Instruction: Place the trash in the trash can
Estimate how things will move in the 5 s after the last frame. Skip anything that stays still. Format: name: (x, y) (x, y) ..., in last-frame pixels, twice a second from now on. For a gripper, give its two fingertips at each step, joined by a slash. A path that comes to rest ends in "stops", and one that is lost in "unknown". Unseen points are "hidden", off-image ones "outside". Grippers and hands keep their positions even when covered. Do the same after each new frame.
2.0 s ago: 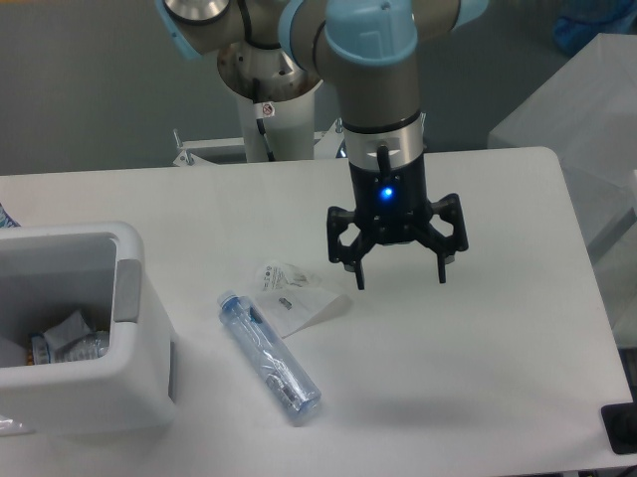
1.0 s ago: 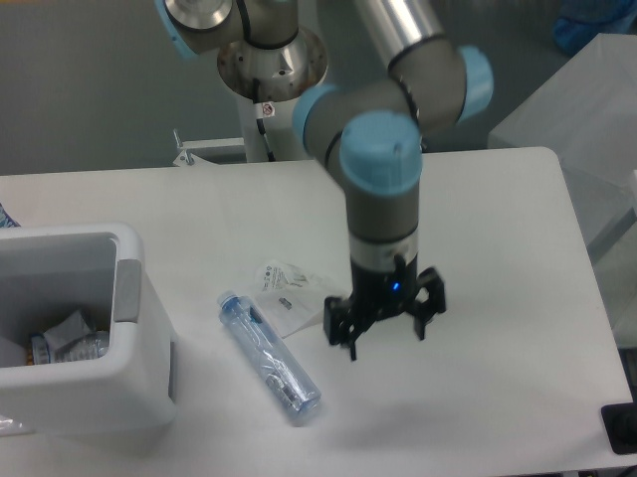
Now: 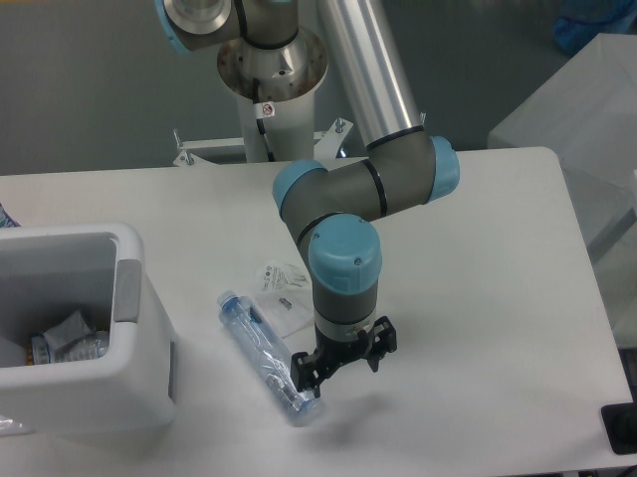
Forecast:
clear plastic bottle: (269, 357) (269, 357) (269, 357) (269, 357) (269, 357) (272, 353) (278, 348) (278, 348) (278, 348) (286, 355) (297, 367)
white plastic wrapper: (300, 296) (300, 296) (300, 296) (300, 296) (300, 296) (305, 293) (314, 289) stops
gripper: (371, 367)/(318, 390) (353, 376)/(301, 402) (330, 384)/(279, 408) (328, 385)/(278, 408) (327, 387)/(279, 410) (322, 390)/(283, 409) (317, 392)/(283, 408) (318, 390)/(283, 406) (315, 390)/(285, 404) (323, 394)/(288, 409) (357, 408)/(310, 427)

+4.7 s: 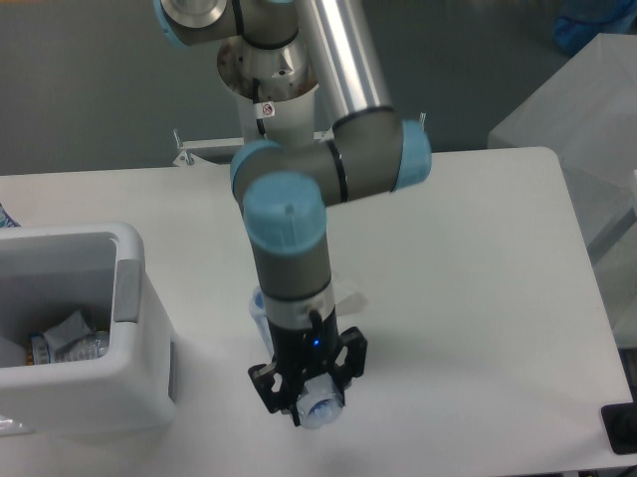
clear plastic bottle: (290, 358) (301, 372) (241, 336) (141, 325) (46, 318) (24, 327) (61, 338) (73, 341) stops
gripper: (335, 401)/(296, 418) (359, 412)/(307, 431) (273, 374)/(206, 384) (168, 336)/(92, 340) (55, 366)/outside (28, 378)/outside (36, 376)/outside (125, 356)/(26, 358) (317, 292)/(252, 313) (344, 271)/(294, 295) (346, 275)/(304, 301)

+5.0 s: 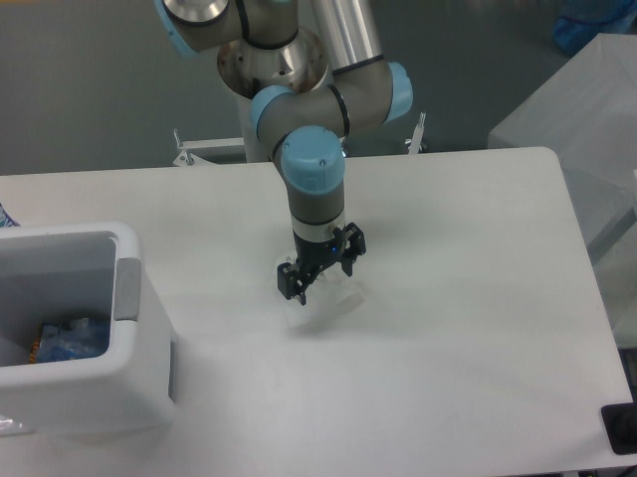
white plastic wrapper: (314, 289) (312, 290) (311, 290) (311, 292) (314, 301) (325, 314) (305, 307) (169, 289) (88, 289) (50, 297) (80, 315)
gripper: (346, 275)/(304, 301) (345, 274)/(305, 300) (340, 286)/(312, 304) (337, 298)/(320, 309) (338, 311)/(328, 317) (350, 319)/(341, 324) (346, 316)/(335, 320) (228, 297)/(210, 297) (50, 291)/(28, 288) (55, 309)/(34, 307) (72, 333)/(27, 330)

